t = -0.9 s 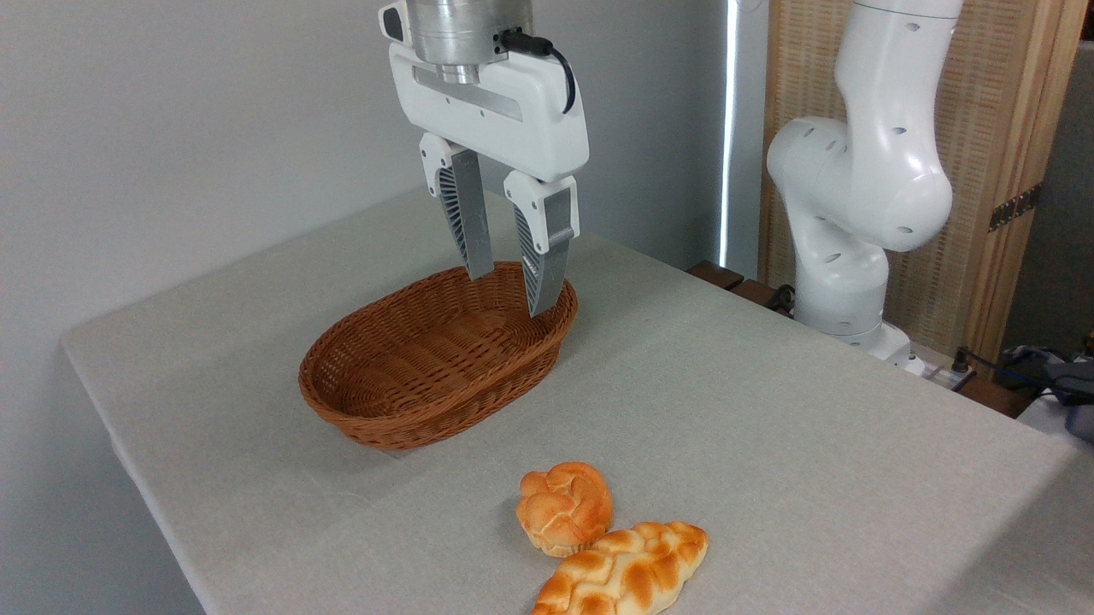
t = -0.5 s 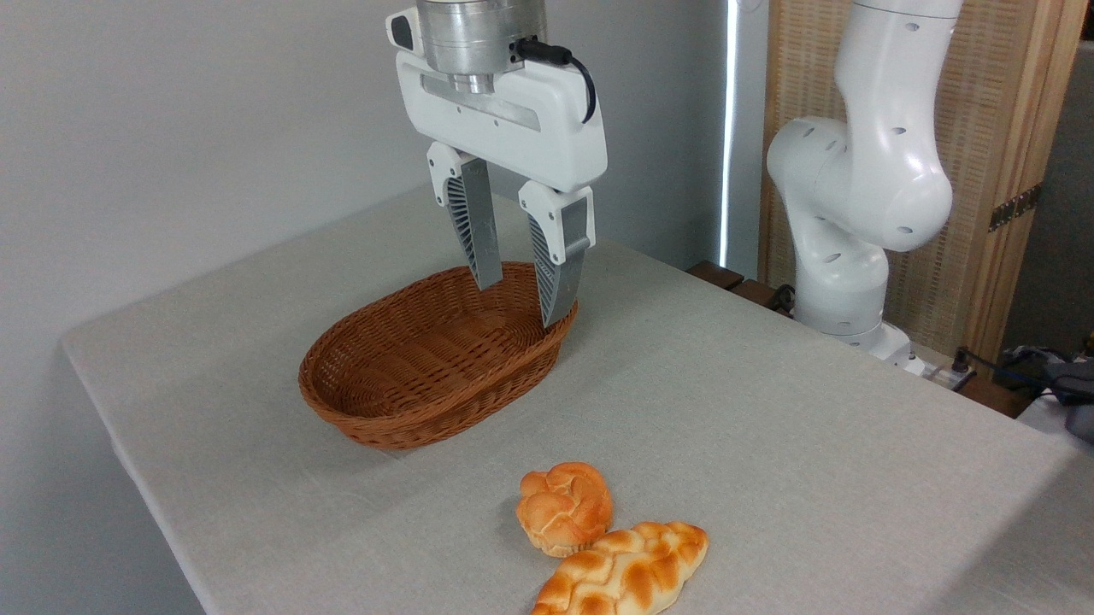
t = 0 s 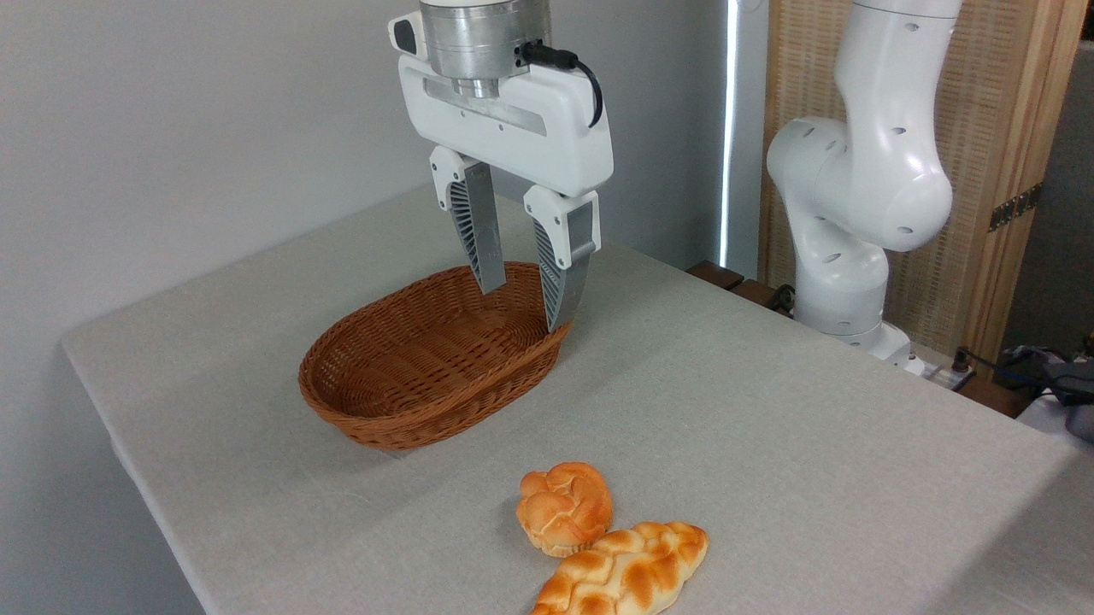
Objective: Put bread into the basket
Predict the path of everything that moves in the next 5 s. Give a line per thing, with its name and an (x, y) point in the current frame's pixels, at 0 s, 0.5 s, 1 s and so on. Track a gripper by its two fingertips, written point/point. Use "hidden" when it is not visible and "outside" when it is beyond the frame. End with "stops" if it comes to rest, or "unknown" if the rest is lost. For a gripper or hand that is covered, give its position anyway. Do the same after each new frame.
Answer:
round knotted bread roll: (564, 507) (564, 507) (564, 507) (564, 508) (565, 508) (566, 509) (565, 510) (557, 505) (499, 456) (433, 374) (438, 353)
white gripper with gray fingers: (491, 292)/(556, 330) (532, 311)/(576, 364) (569, 400)/(593, 454) (585, 444)/(596, 501) (586, 459)/(588, 519) (586, 474)/(581, 536) (585, 481)/(577, 540) (577, 474)/(569, 525) (523, 423)/(517, 466) (449, 345)/(458, 380) (441, 320)/(472, 350)

